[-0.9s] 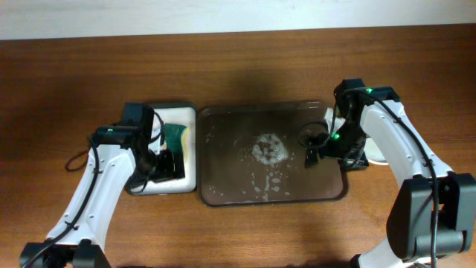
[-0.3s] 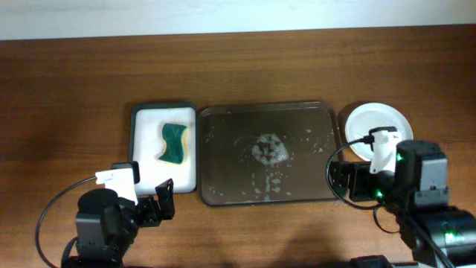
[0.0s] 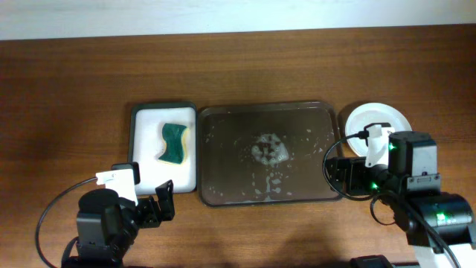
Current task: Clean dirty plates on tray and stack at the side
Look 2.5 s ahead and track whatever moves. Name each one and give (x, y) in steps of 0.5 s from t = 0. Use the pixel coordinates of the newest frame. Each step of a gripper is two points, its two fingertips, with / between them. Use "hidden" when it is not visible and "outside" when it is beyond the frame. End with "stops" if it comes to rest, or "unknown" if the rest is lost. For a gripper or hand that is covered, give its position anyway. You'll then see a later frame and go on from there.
robot's left gripper: (131, 185)/(171, 182) (131, 186)/(171, 182) (131, 186)/(171, 182) (131, 186)/(171, 182) (127, 167)/(166, 166) (134, 167)/(175, 173)
robot's right gripper: (328, 163)/(367, 161) (340, 166)/(384, 158) (325, 165)/(362, 159) stops

